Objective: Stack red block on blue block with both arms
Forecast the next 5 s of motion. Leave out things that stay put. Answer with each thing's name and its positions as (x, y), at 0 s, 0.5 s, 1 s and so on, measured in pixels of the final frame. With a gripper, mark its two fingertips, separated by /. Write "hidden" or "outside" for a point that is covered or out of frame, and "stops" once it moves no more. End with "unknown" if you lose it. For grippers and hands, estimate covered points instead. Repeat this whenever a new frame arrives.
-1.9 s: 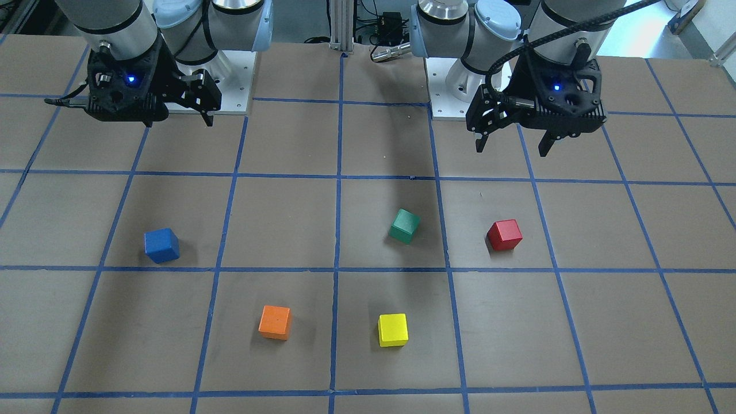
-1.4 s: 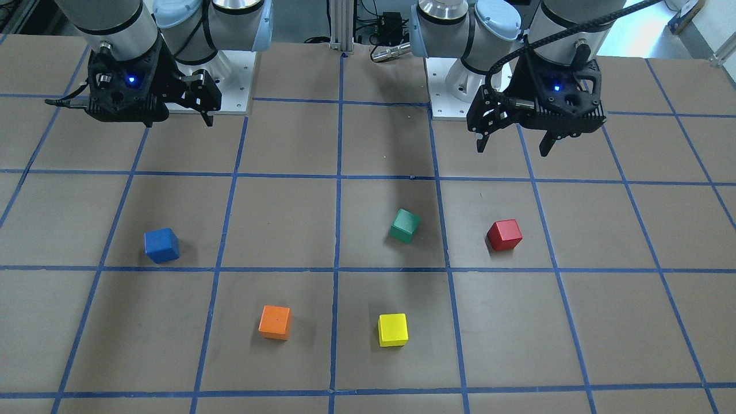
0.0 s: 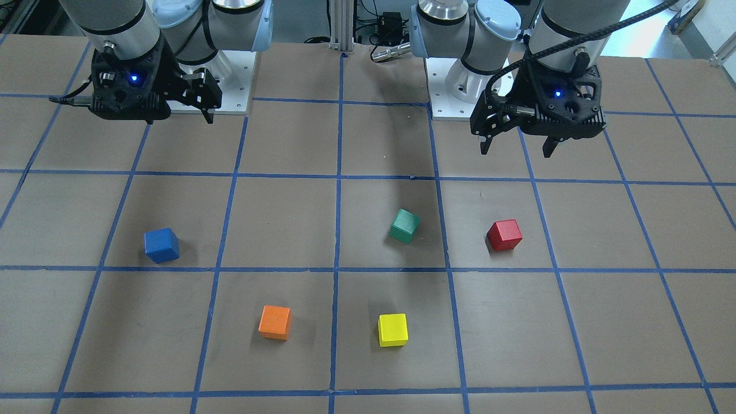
red block: (504, 235) (504, 235) (504, 235) (504, 235) (504, 236) (493, 239) (459, 246) (419, 253) (370, 260) (346, 263) (346, 263)
robot's left gripper: (542, 154)/(486, 151) (544, 151)/(489, 148) (559, 175)/(510, 176) (547, 222)/(506, 224) (531, 240)/(494, 241) (518, 239)/(491, 240) (495, 251)/(472, 249) (414, 254)/(389, 253) (366, 259)/(342, 258) (363, 266)/(328, 266) (410, 262)/(365, 261)
robot's right gripper: (210, 120)/(155, 121) (204, 121)/(148, 121) (202, 122)/(146, 121) (202, 122)/(147, 121) (202, 121)/(147, 120) (203, 121)/(148, 120) (203, 121)/(148, 120) (203, 121)/(148, 120) (202, 123)/(147, 122) (202, 129)/(147, 128) (204, 154)/(149, 153)

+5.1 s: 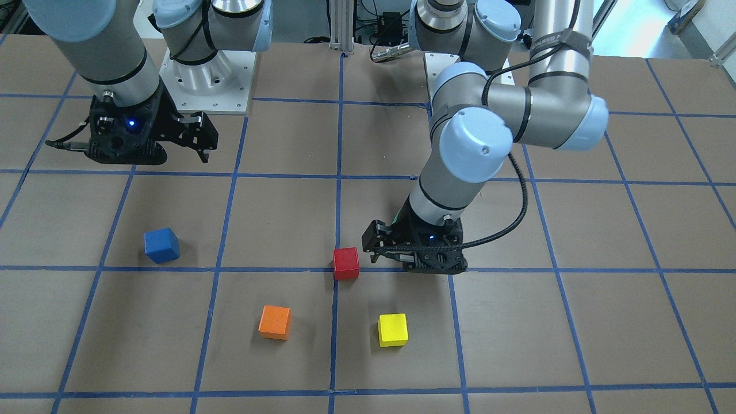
red block: (346, 263) (346, 263) (346, 263) (346, 263) (346, 263) (346, 263) (346, 263) (350, 262) (301, 241) (248, 223) (204, 223)
robot's left gripper: (421, 260)/(375, 258) (495, 210)/(444, 204) (529, 153)/(473, 150) (531, 148)/(474, 144) stops
robot's right gripper: (206, 159)/(151, 159) (261, 202)/(208, 205) (330, 226)/(283, 230) (360, 237)/(317, 242) (363, 243)/(322, 247) (365, 248)/(324, 252) (369, 254)/(329, 259) (362, 256)/(338, 259) (344, 238)/(317, 240) (256, 210)/(226, 210) (189, 198)/(159, 203)

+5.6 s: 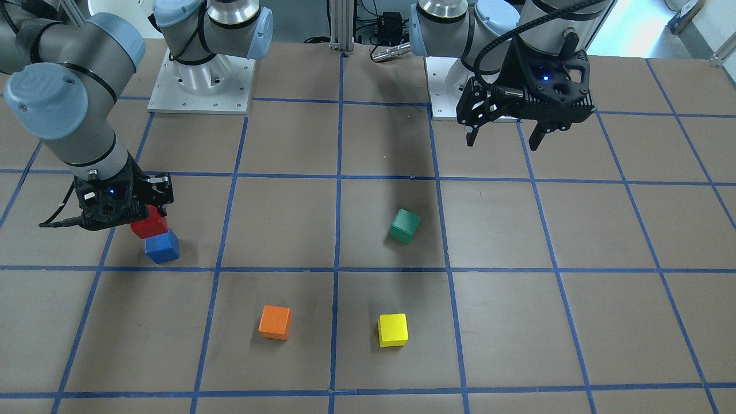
red block: (149, 222) (152, 225) (155, 228) (155, 236) (155, 242) (154, 238) stops
robot's right gripper: (165, 213)/(136, 220) (168, 217)/(140, 223) (170, 220)/(142, 226) (168, 235)/(140, 241) (170, 235)/(143, 242) (169, 230)/(142, 236) (168, 229)/(141, 236) (170, 228)/(139, 236) (168, 217)/(120, 228) (149, 176)/(95, 182) (177, 146)/(118, 147)

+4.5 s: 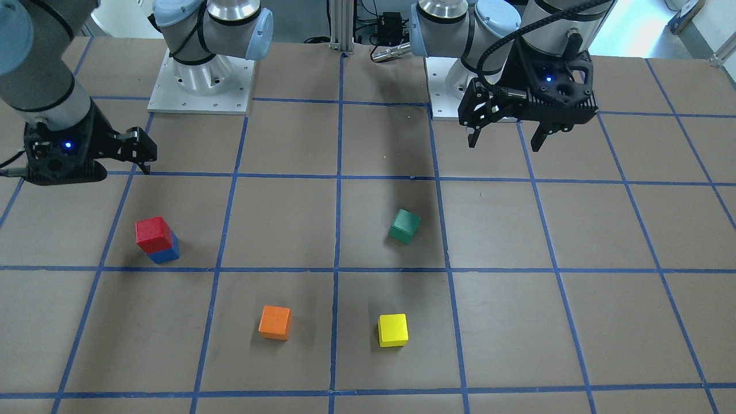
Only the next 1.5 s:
robot's right gripper: (149, 173)/(94, 179) (179, 146)/(120, 147) (201, 142)/(143, 141) (210, 142)/(154, 140)

